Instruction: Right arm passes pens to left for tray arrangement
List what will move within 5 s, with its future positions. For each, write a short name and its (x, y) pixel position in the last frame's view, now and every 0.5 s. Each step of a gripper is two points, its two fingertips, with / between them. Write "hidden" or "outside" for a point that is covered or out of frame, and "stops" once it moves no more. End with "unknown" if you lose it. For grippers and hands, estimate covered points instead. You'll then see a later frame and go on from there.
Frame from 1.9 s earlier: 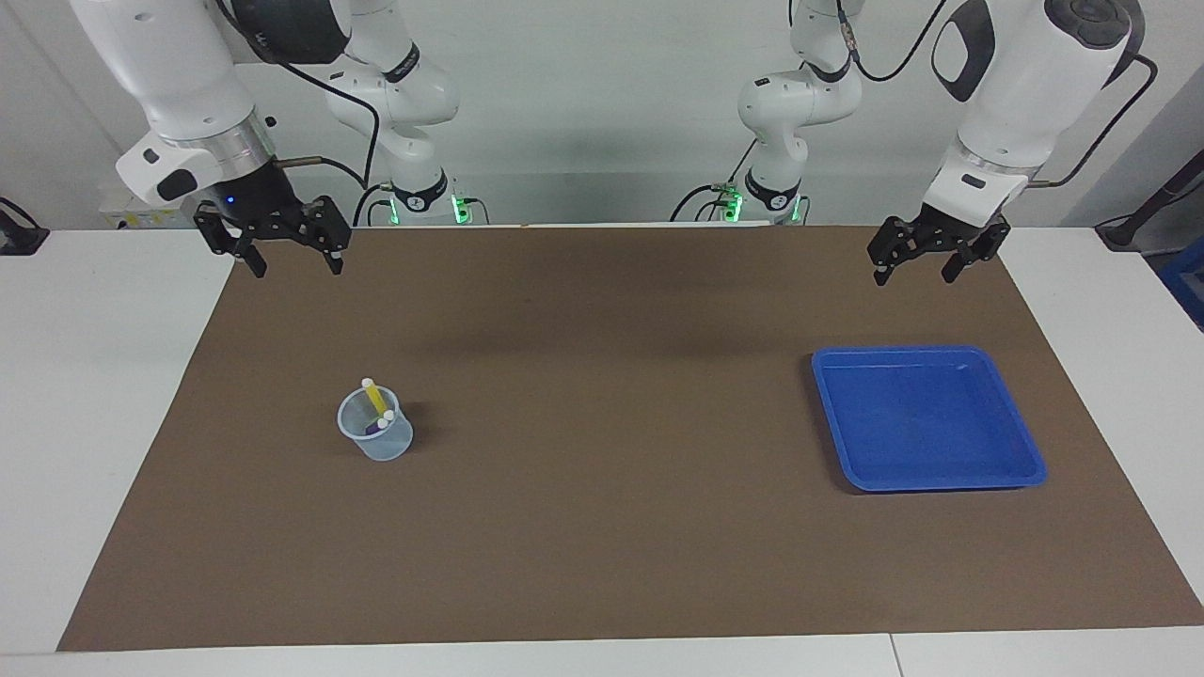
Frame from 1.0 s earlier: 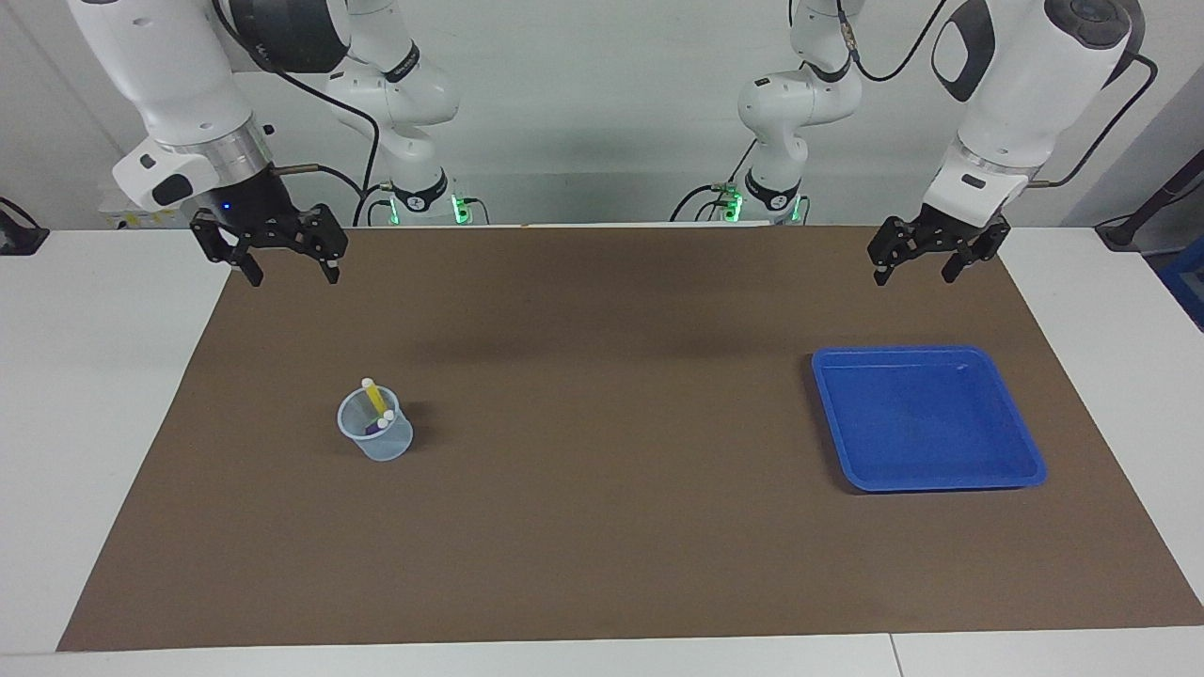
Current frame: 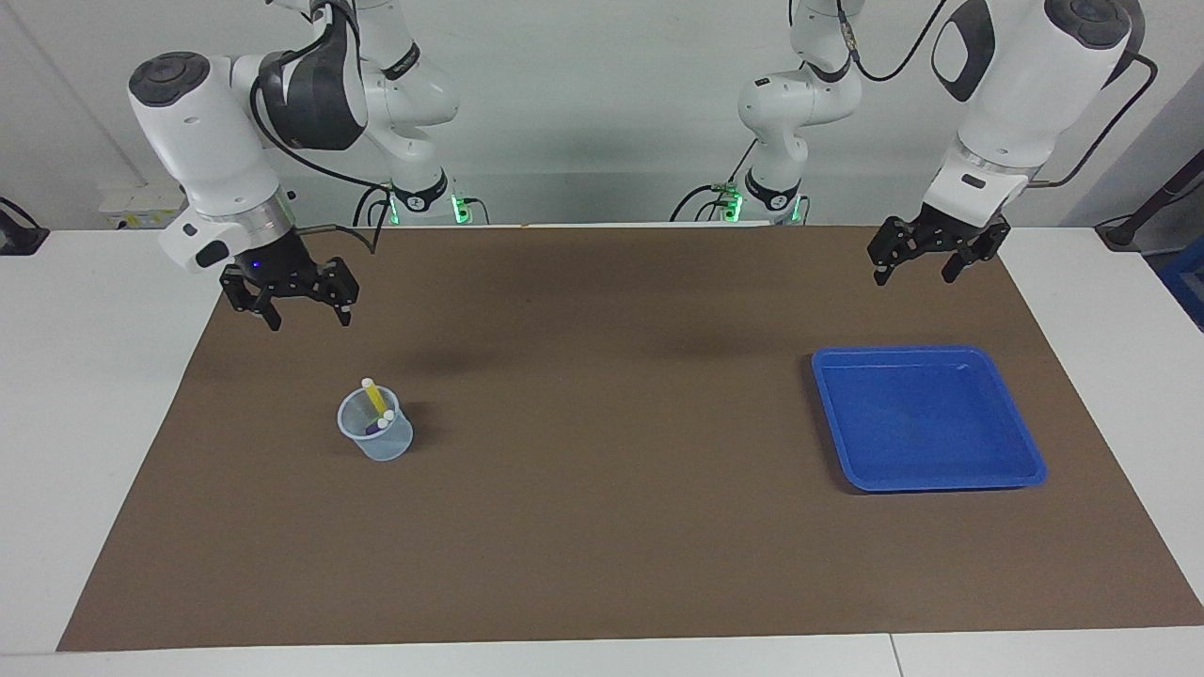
robot's right gripper: (279, 327)/(344, 323) (293, 348)/(354, 340) (305, 387)/(355, 378) (336, 398)/(383, 389) (353, 397)/(398, 390) (356, 397)/(393, 391) (363, 396)/(390, 392) (364, 392)/(391, 389) (359, 391)/(381, 388) stops

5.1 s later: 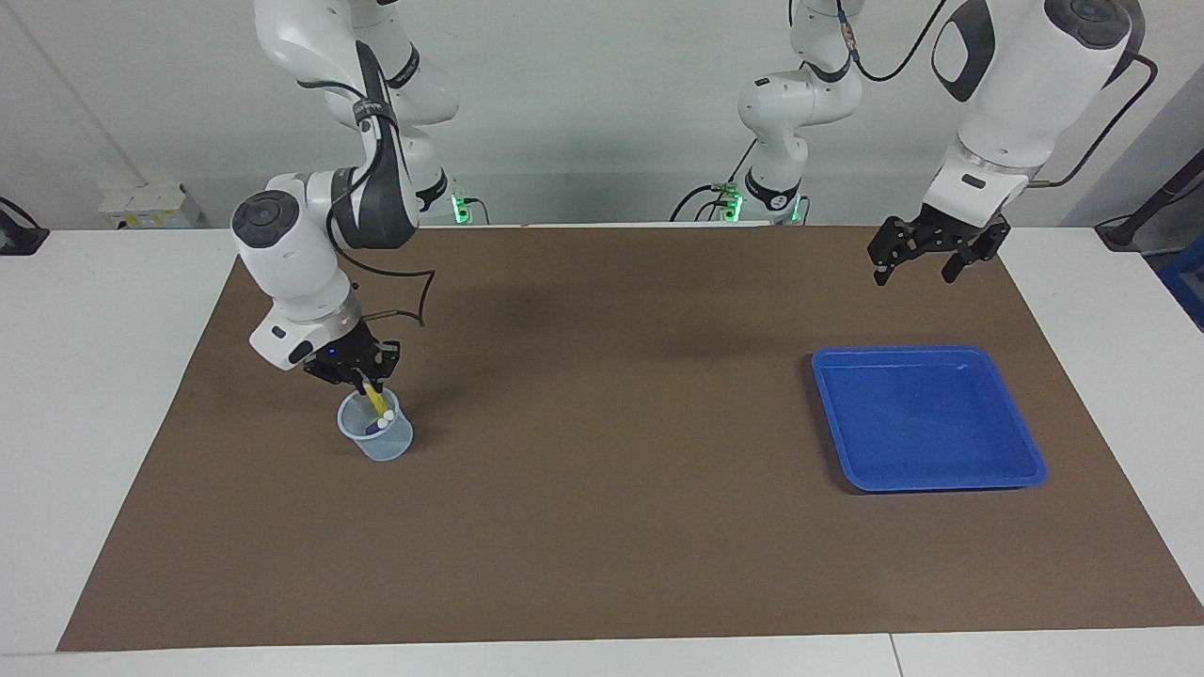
yellow pen: (382, 408) (382, 408) (376, 411) (366, 407) (373, 376) (443, 345) (549, 327) (641, 322) (698, 312) (723, 300) (733, 298)
robot's left gripper: (884, 281)/(947, 277) (885, 281)/(947, 277) (884, 281)/(947, 277) (885, 281)/(948, 277) (888, 281)/(950, 277) (916, 282)/(976, 274) (903, 283)/(946, 267) (866, 282)/(888, 258) (841, 282)/(844, 250) (821, 284)/(810, 249) (814, 291)/(794, 252)
robot's right gripper: (365, 391)/(380, 389) (366, 391)/(377, 390) (359, 393)/(370, 392) (344, 384)/(356, 383) (349, 358)/(362, 357) (426, 326)/(438, 322) (526, 309)/(537, 304) (660, 304)/(671, 300) (691, 290)/(701, 288) (704, 280)/(714, 279) (713, 277)/(724, 277)

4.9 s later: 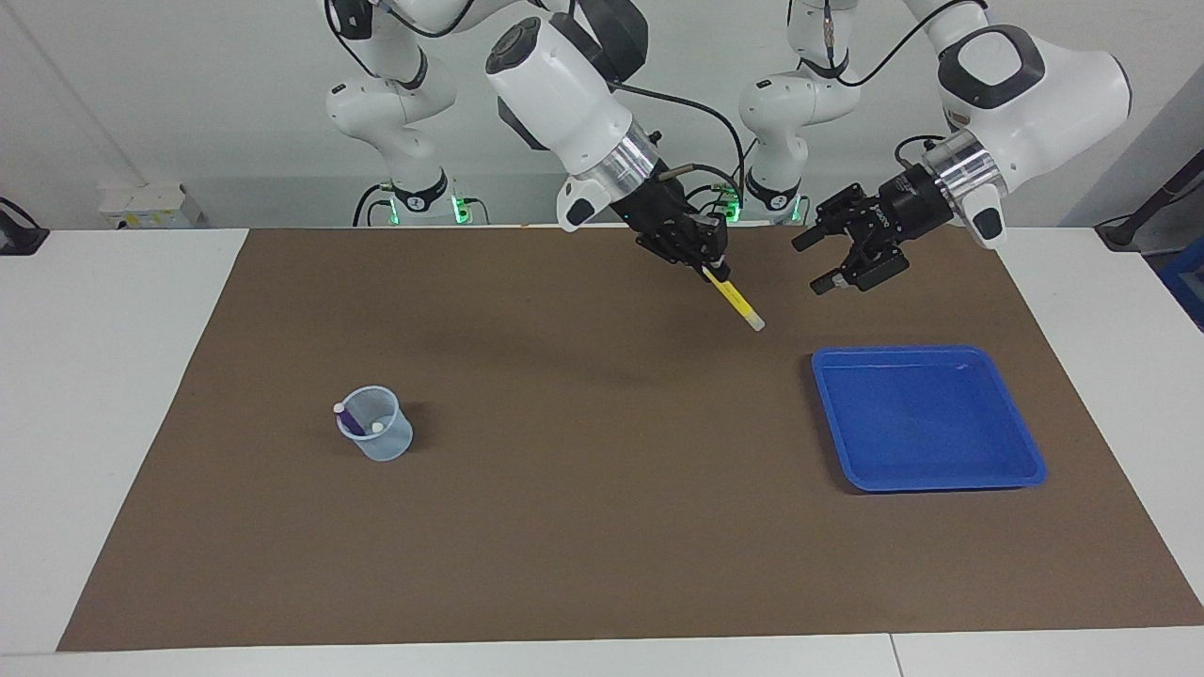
yellow pen: (734, 299) (732, 296) (732, 295) (735, 290) (734, 288) (734, 286) (734, 285) (747, 285) (770, 287) (828, 298) (865, 328)
robot's left gripper: (818, 288)/(799, 248) (776, 308)/(759, 271) (764, 315)/(745, 279) (746, 311)/(736, 289) (740, 304)/(736, 296) (738, 303)/(734, 294) (738, 301)/(736, 293) (752, 302)/(754, 296) (762, 301)/(767, 297) (827, 311)/(835, 309) (861, 338)/(871, 337)
robot's right gripper: (714, 278)/(724, 278) (713, 275)/(723, 275) (714, 274)/(724, 274) (717, 271)/(728, 271) (716, 272)/(727, 272) (713, 269)/(734, 269) (680, 270)/(737, 263) (617, 277)/(678, 267) (536, 283)/(593, 281) (467, 288)/(520, 291) (390, 308)/(448, 308)

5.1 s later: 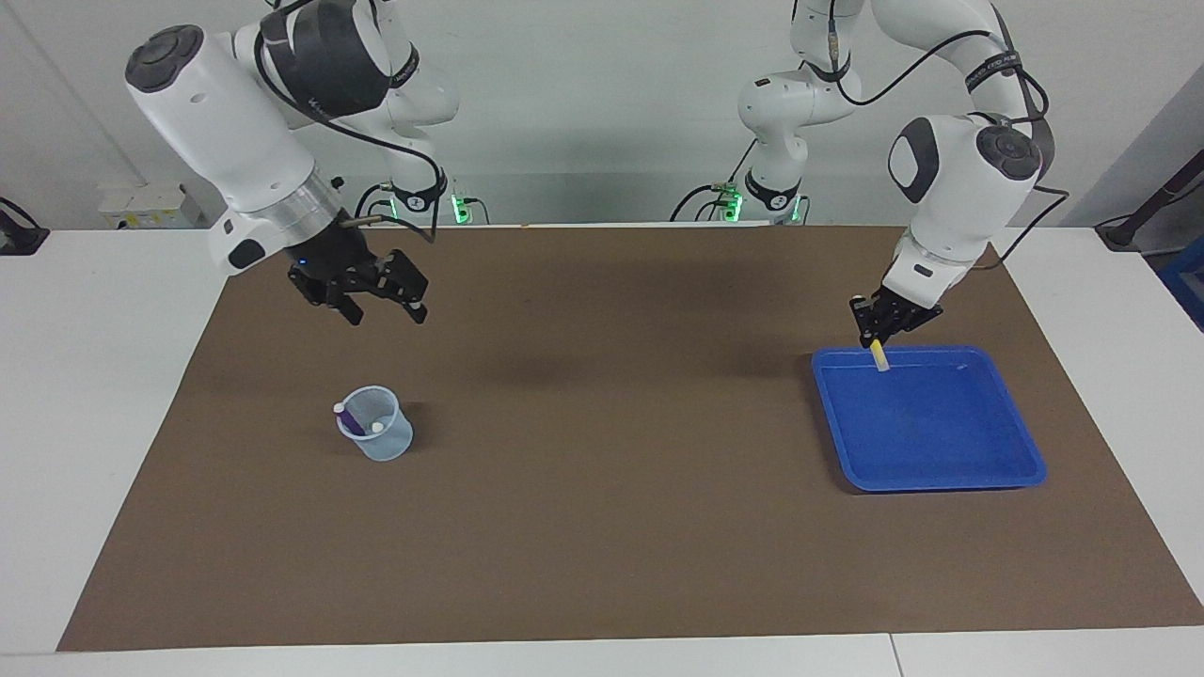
yellow pen: (871, 335) (911, 359) (941, 385) (947, 395) (953, 400) (959, 408) stops
robot's left gripper: (866, 343)/(876, 342) (904, 368)/(914, 368) (938, 396)/(947, 396) (948, 408)/(957, 407) (953, 417)/(962, 416) (959, 420)/(968, 419) (962, 422)/(971, 420) (952, 422)/(979, 418) (951, 423)/(993, 419) (954, 427)/(1004, 422) (958, 424)/(1009, 420)
robot's right gripper: (367, 318)/(426, 316) (329, 358)/(393, 347) (315, 382)/(376, 361) (305, 390)/(364, 373) (306, 412)/(358, 397) (316, 416)/(353, 406) (321, 418)/(356, 409) (318, 419)/(363, 407) (320, 417)/(363, 406) (328, 419)/(359, 413) (335, 420)/(361, 415)

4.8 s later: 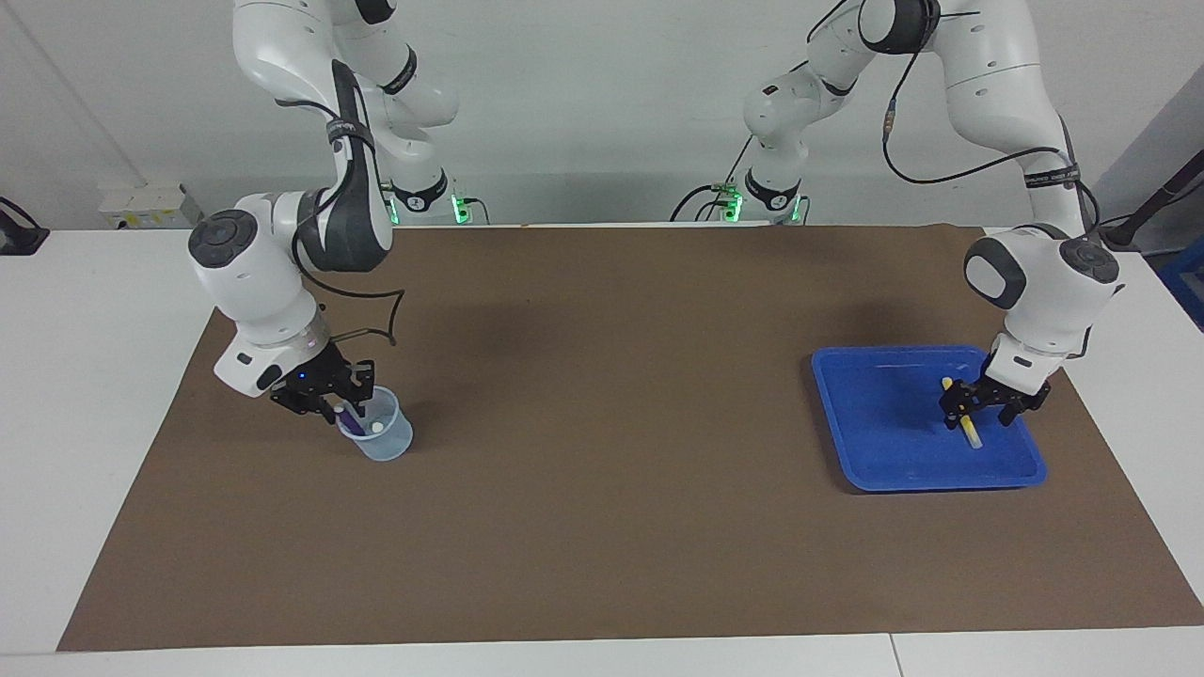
purple pen: (356, 425) (356, 425) (356, 425) (357, 426) (358, 425) (363, 413) (367, 402) (391, 384) (486, 344) (557, 316) (617, 295)
robot's left gripper: (955, 427)/(1005, 423) (961, 416)/(1014, 412) (944, 394)/(994, 385) (928, 386)/(972, 373) (906, 379)/(944, 360) (891, 374)/(926, 353) (869, 361)/(889, 333) (844, 358)/(845, 317) (826, 356)/(818, 308) (789, 364)/(776, 311) (768, 359)/(753, 304)
robot's right gripper: (335, 420)/(362, 414) (333, 422)/(356, 417) (335, 423)/(356, 418) (339, 424)/(356, 420) (342, 423)/(354, 421) (333, 418)/(345, 415) (337, 404)/(350, 400) (394, 366)/(408, 362) (475, 333)/(488, 329) (544, 303)/(556, 301) (616, 275)/(626, 277)

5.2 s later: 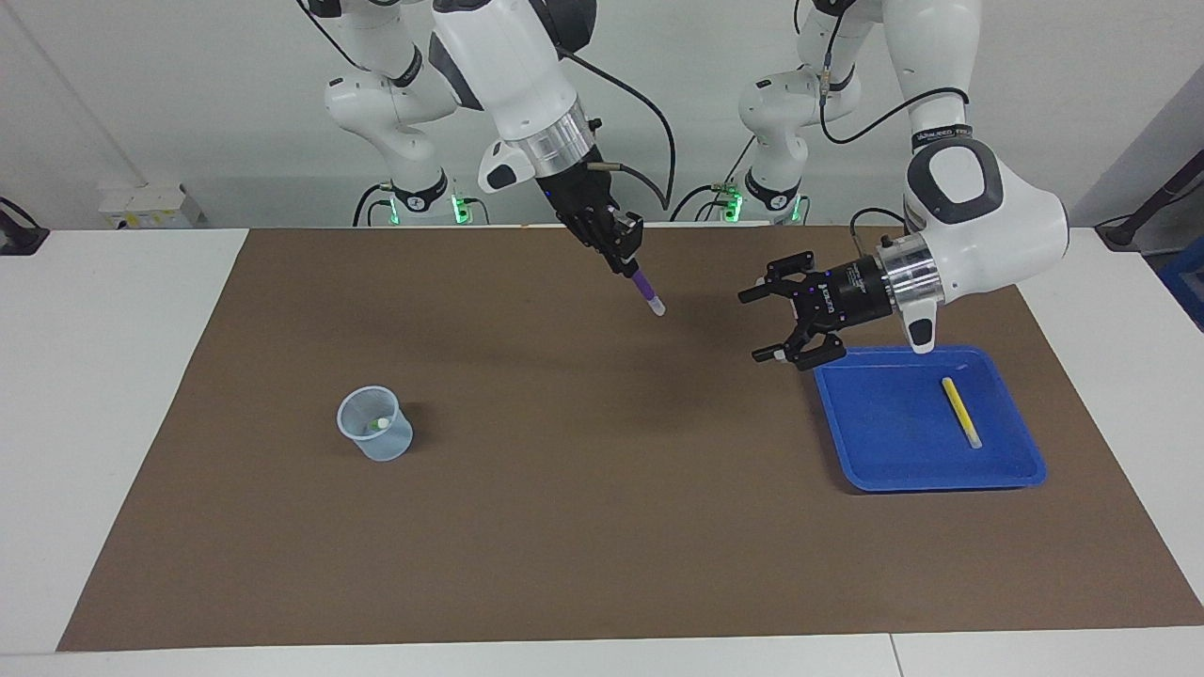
purple pen: (641, 286) (654, 284) (668, 281) (683, 279) (685, 278) (685, 278) (685, 278) (685, 278) (689, 278) (711, 287) (738, 293)
robot's left gripper: (759, 357)/(745, 303) (733, 338)/(722, 286) (698, 319)/(692, 270) (732, 327)/(728, 280) (702, 314)/(704, 270) (699, 311)/(701, 272) (692, 304)/(694, 274) (681, 290)/(682, 281) (684, 289)/(685, 280) (712, 303)/(713, 294) (737, 309)/(741, 302)
robot's right gripper: (623, 270)/(631, 273) (646, 263)/(653, 268) (665, 259)/(672, 263) (664, 261)/(671, 266) (664, 261)/(671, 266) (664, 261)/(671, 266) (664, 261)/(672, 265) (664, 262)/(671, 266) (662, 260)/(673, 267) (634, 248)/(675, 267) (581, 262)/(627, 282)

